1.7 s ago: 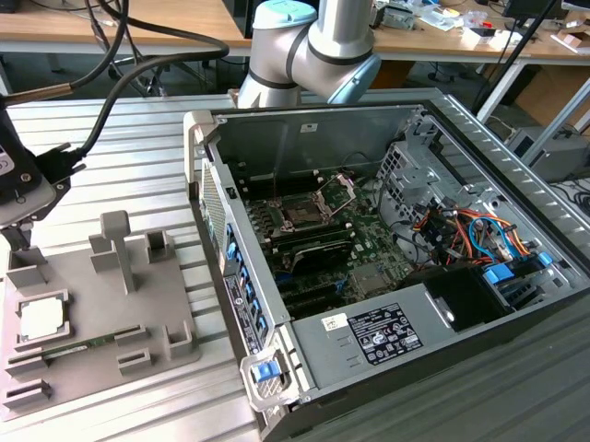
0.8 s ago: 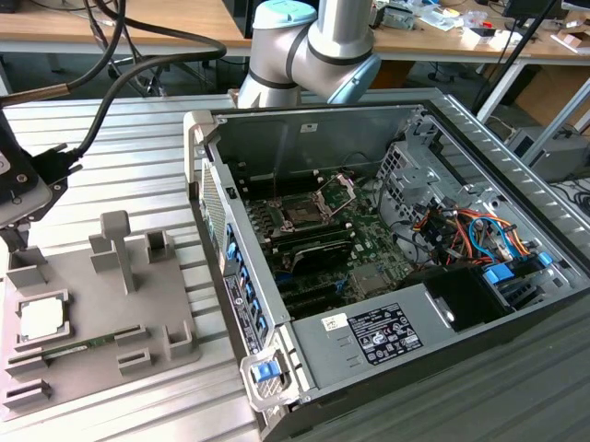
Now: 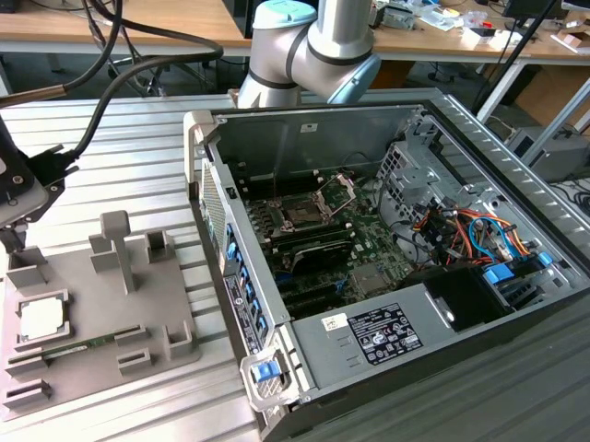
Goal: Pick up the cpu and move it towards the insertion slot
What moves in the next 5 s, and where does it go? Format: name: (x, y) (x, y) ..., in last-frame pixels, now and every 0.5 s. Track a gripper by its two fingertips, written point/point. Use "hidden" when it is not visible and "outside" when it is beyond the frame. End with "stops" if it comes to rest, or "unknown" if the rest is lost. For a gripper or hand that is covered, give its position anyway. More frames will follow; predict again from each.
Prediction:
black robot gripper: (10, 253)/(21, 250) (9, 254)/(20, 251) (7, 254)/(19, 251) (6, 254)/(17, 251) (4, 255)/(15, 252) (2, 255)/(14, 253) (0, 256)/(12, 254) (0, 256)/(9, 254) (0, 256)/(6, 254) (0, 256)/(3, 255) outside

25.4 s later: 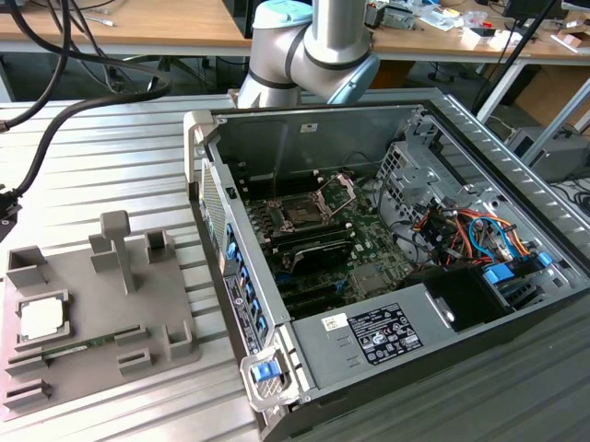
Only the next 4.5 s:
black robot gripper: outside outside outside outside outside (0, 281)/(3, 279) (0, 281)/(5, 279) (0, 281)/(9, 278) (1, 281)/(12, 277) (4, 279)/(15, 276)

